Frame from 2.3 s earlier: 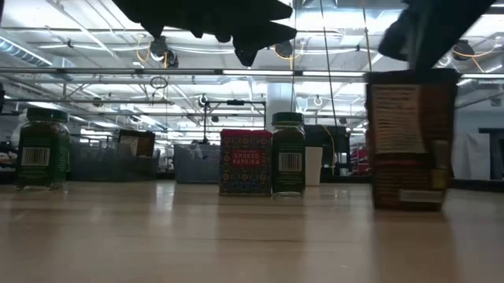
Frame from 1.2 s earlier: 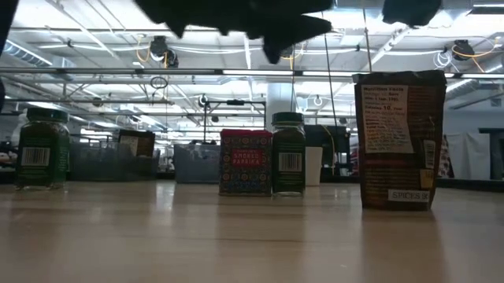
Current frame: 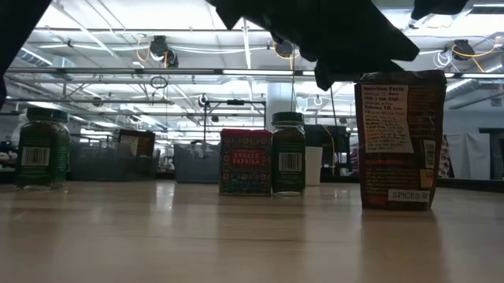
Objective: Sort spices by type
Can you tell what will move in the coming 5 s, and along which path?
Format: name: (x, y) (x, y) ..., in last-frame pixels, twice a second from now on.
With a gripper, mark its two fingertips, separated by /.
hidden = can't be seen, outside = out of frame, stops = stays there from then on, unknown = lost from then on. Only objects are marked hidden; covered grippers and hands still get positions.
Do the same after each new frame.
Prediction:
brown spice pouch: (399, 140) (401, 130) (403, 120) (343, 98) (242, 67) (156, 77) (139, 109) (130, 130) (128, 143) (128, 149) (128, 152)
robot's left gripper: (406, 79)/(415, 58) (394, 97)/(402, 80) (392, 98)/(394, 93) (356, 7)/(357, 7) (248, 35)/(248, 35) (161, 60)/(161, 60) (144, 92)/(144, 92) (136, 112)/(136, 112) (135, 125)/(135, 125) (139, 133)/(139, 133) (138, 132)/(138, 132)
robot's right gripper: outside/(415, 18) outside/(415, 18) (416, 0)/(409, 19) outside/(415, 9) outside/(414, 7) outside outside outside/(399, 1) stops

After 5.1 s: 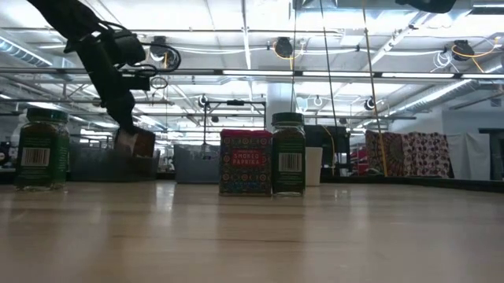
robot's left gripper: (135, 133)/(135, 134) (131, 129)/(134, 131) (127, 132)/(135, 132) (127, 140)/(129, 140) (132, 138)/(132, 138) (129, 138)/(129, 138) (129, 136)/(127, 139) (129, 132)/(128, 136) (132, 91)/(133, 94) (130, 37)/(119, 13) outside
robot's right gripper: outside/(399, 2) outside/(398, 2) outside/(392, 6) outside/(391, 7) outside/(391, 7) outside/(390, 7) outside/(390, 7) outside/(390, 7) outside/(387, 7) (379, 1)/(373, 15) (370, 11)/(364, 23)

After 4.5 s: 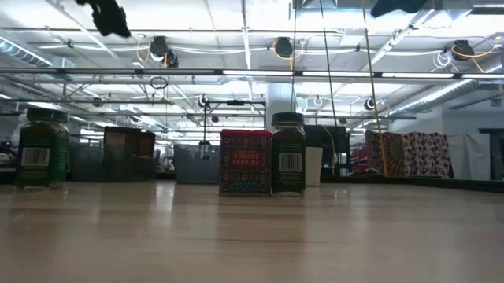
robot's left gripper: (130, 37)/(119, 13) outside outside outside outside outside outside outside outside outside outside
robot's right gripper: (379, 1)/(373, 15) (370, 11)/(364, 23) (369, 13)/(364, 24) (369, 13)/(363, 23) (375, 11)/(366, 21) (380, 9)/(369, 20) stops

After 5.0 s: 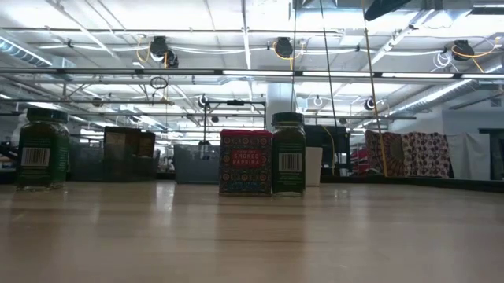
brown spice pouch: hidden (5, 39) (132, 28) (132, 71) (119, 92) (109, 112) (110, 130) (115, 143) (118, 148) (121, 153) (121, 153)
robot's left gripper: outside outside (129, 12)/(129, 12) (133, 56)/(133, 56) (125, 77)/(125, 77) (114, 99)/(114, 99) (113, 116)/(113, 116) (117, 130)/(117, 130) (123, 135)/(123, 135) (120, 134)/(117, 136) (132, 105)/(127, 106)
robot's right gripper: (380, 10)/(368, 19) (373, 16)/(363, 25) (365, 23)/(358, 31) (365, 19)/(362, 31) (377, 12)/(374, 28) (378, 17)/(375, 31) stops

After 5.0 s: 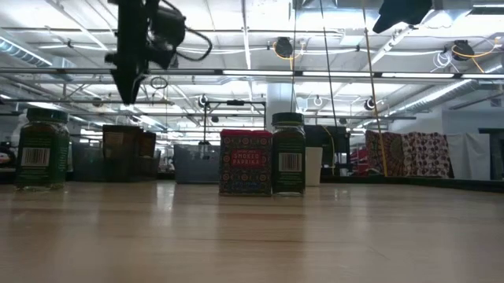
green-lidded spice jar: (43, 149) (43, 149) (43, 149) (43, 149) (43, 149) (44, 150) (43, 150) (71, 119) (137, 90) (205, 83) (225, 114)
robot's left gripper: (132, 105)/(127, 106) (131, 64)/(127, 45) (94, 63)/(85, 45) (66, 91)/(48, 80) (63, 116)/(43, 112) (60, 133)/(39, 131) (59, 133)/(41, 130) (80, 108)/(67, 99) (144, 74)/(137, 64) (201, 67)/(206, 59) (216, 104)/(226, 101)
robot's right gripper: (380, 18)/(376, 31) (380, 18)/(375, 31) (380, 18)/(375, 31) (380, 18)/(375, 31) (380, 18)/(374, 31) (378, 19)/(373, 31) (378, 19)/(373, 31) (372, 16)/(368, 28) outside/(319, 9) (286, 15)/(289, 22) (282, 55)/(282, 55)

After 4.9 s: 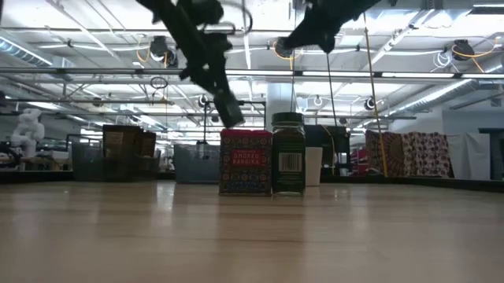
green-lidded spice jar: (227, 108) (216, 135) (206, 139) (198, 149) (190, 156) stops
grey plastic bin: (213, 164) (213, 164) (213, 164) (213, 164) (213, 164) (202, 164) stops
robot's left gripper: (220, 96)/(229, 92) (211, 120)/(219, 119) (202, 122)/(207, 122) (196, 132)/(198, 131) (192, 144)/(193, 144) (189, 147)/(190, 147) (192, 145)/(191, 148) (191, 135)/(190, 139) (194, 99)/(195, 96) (194, 67)/(192, 51) (190, 37)/(193, 0)
robot's right gripper: (284, 47)/(284, 47) (272, 80)/(272, 80) (265, 78)/(265, 78) (265, 78)/(265, 78) (265, 79)/(265, 79) (266, 80)/(266, 80) (267, 81)/(267, 81) (268, 83)/(268, 83) (265, 79)/(265, 79) (263, 76)/(263, 76) (262, 66)/(261, 66)

